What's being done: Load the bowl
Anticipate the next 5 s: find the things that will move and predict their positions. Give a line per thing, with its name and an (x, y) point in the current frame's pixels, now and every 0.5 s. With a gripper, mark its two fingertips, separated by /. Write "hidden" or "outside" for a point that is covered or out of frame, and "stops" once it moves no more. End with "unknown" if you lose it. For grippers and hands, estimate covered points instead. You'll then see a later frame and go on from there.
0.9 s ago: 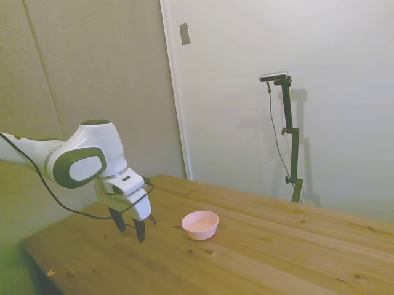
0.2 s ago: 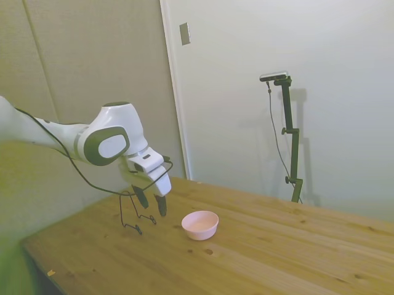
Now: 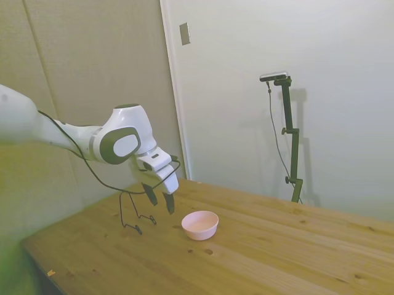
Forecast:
pink bowl: (200, 226) (200, 226) (200, 226) (200, 226) (200, 226) (201, 226) (203, 226) (187, 212) (166, 203) (149, 204) (140, 204)
robot gripper: (155, 205)/(171, 213) (170, 206)/(185, 213) (178, 212)/(192, 219) (183, 217)/(196, 224) (187, 219)/(198, 227) (188, 220)/(195, 226) (193, 223)/(195, 224) (175, 206)/(177, 207) (153, 196)/(155, 198) (136, 194)/(138, 196) (128, 193)/(130, 194)

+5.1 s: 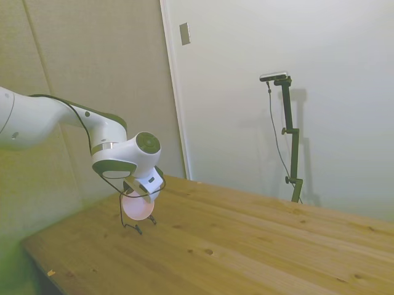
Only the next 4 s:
robot gripper: (126, 192)/(129, 194) (124, 193)/(126, 195) (123, 193)/(126, 195) (123, 196)/(126, 198) (124, 199)/(126, 200) (124, 199)/(126, 201) (120, 196)/(130, 205) (116, 198)/(134, 211) (112, 204)/(135, 219)

